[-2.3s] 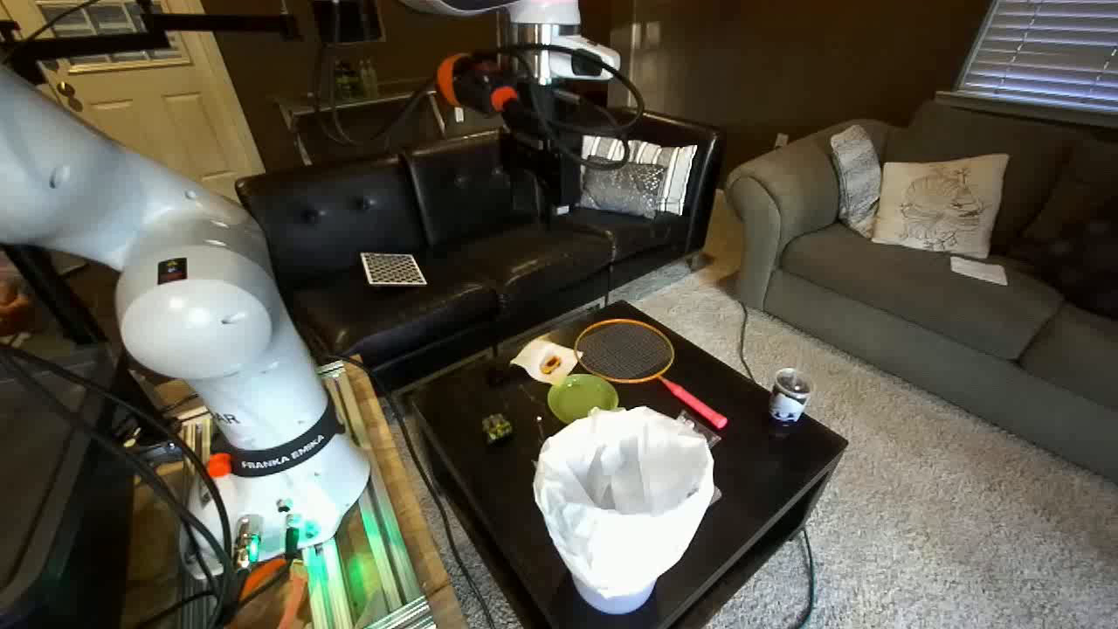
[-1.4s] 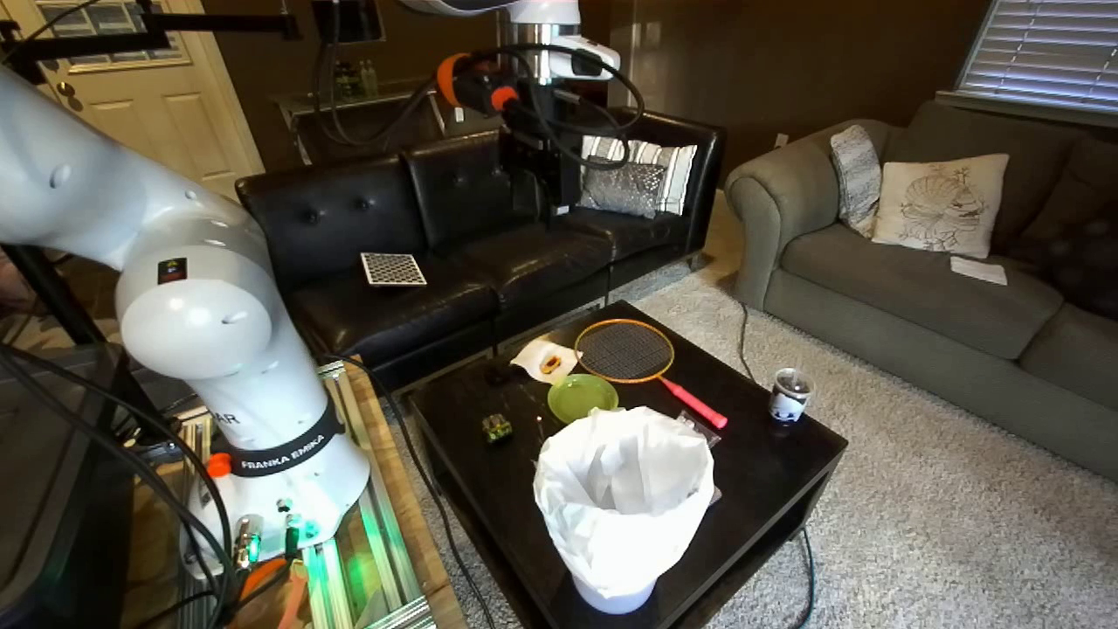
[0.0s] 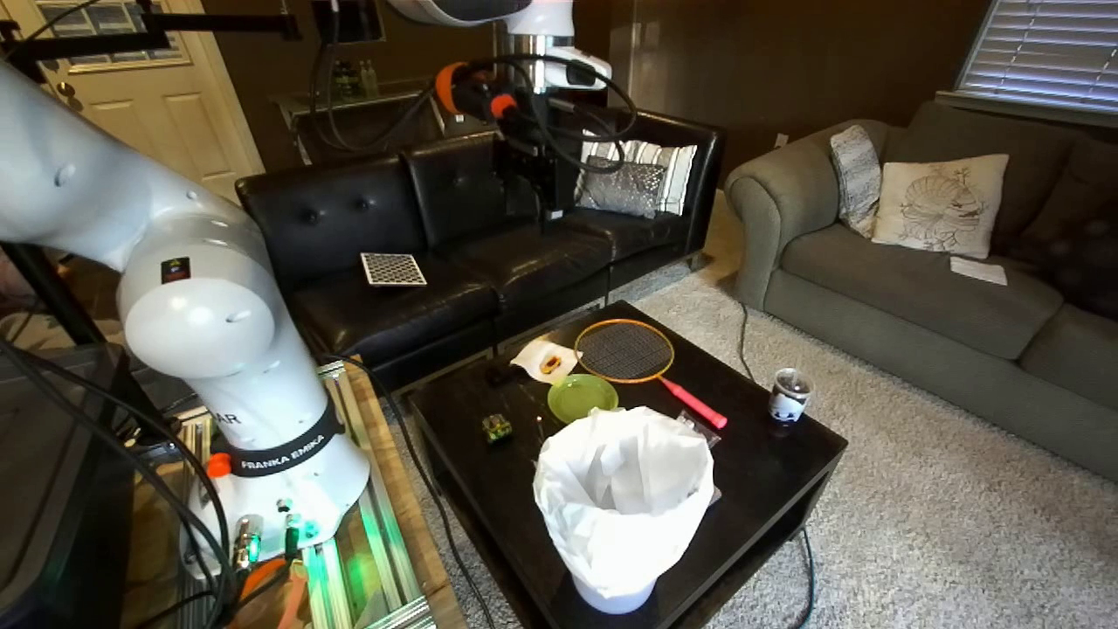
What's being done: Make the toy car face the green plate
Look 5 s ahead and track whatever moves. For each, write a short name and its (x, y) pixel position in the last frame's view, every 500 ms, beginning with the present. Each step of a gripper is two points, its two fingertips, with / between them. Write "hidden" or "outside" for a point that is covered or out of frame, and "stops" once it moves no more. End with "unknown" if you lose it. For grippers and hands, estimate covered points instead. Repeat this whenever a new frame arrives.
gripper: (552, 234)/(517, 214) (516, 245)/(479, 236) (504, 272)/(467, 269) (502, 284)/(465, 281) (497, 294)/(459, 293) (497, 315)/(460, 323) (496, 337)/(462, 346) (498, 339)/(464, 348) (500, 339)/(467, 350) (500, 355)/(467, 370) (497, 381)/(464, 396)

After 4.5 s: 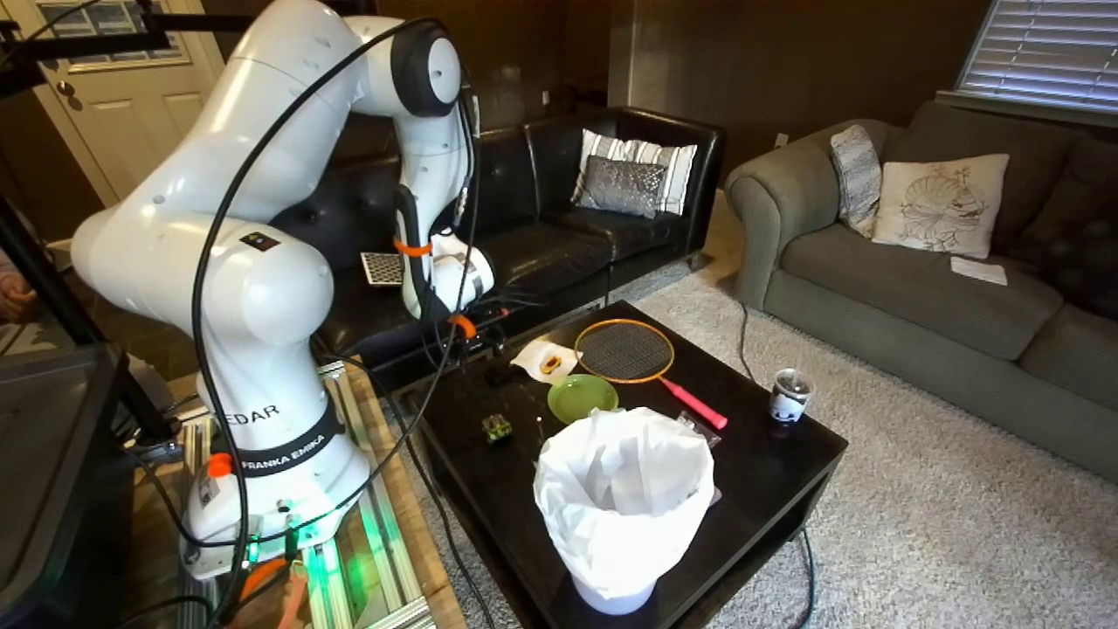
gripper: (499, 358)/(467, 372) (498, 381)/(464, 396) (501, 390)/(467, 404) (511, 404)/(477, 416) (508, 414)/(475, 427) (505, 419)/(480, 429) (504, 418)/(485, 426) (502, 415)/(483, 423) (507, 409)/(487, 414) (507, 409)/(487, 408) (504, 420)/(486, 415)

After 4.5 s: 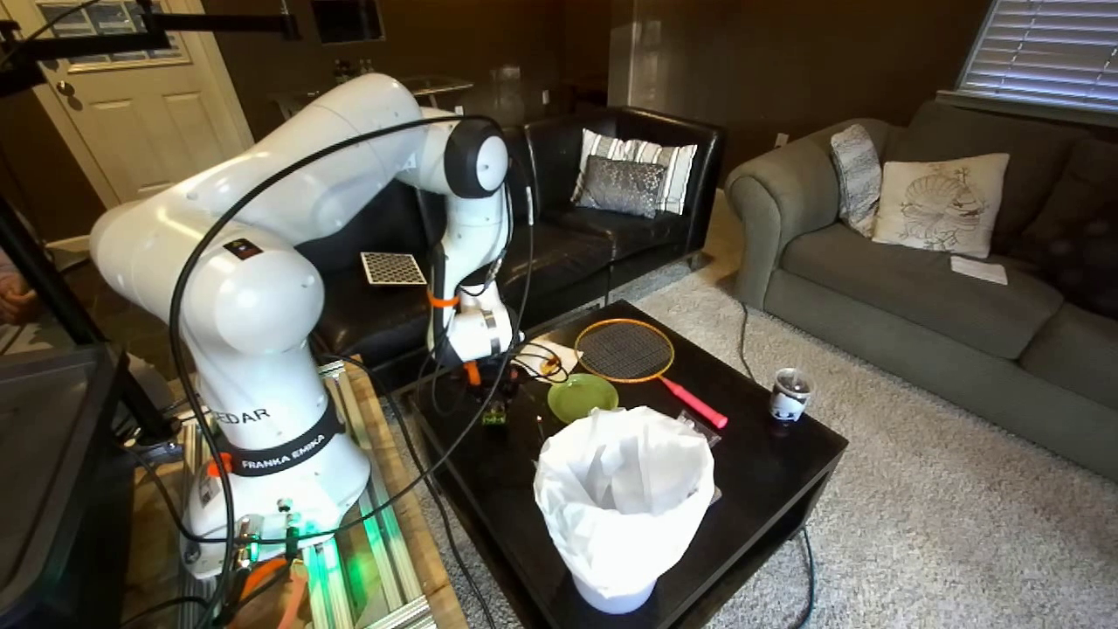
green and black toy car: (494, 414) (495, 420) (496, 425) (496, 431) stops
gripper: (507, 409)/(487, 408) (504, 420)/(486, 415) (504, 419)/(489, 409) (508, 429)/(495, 418) (506, 431)/(494, 419) (508, 433)/(497, 420) (507, 437)/(496, 425) (510, 439)/(494, 420) (506, 422)/(488, 402) (497, 408)/(478, 390) (495, 391)/(474, 374)

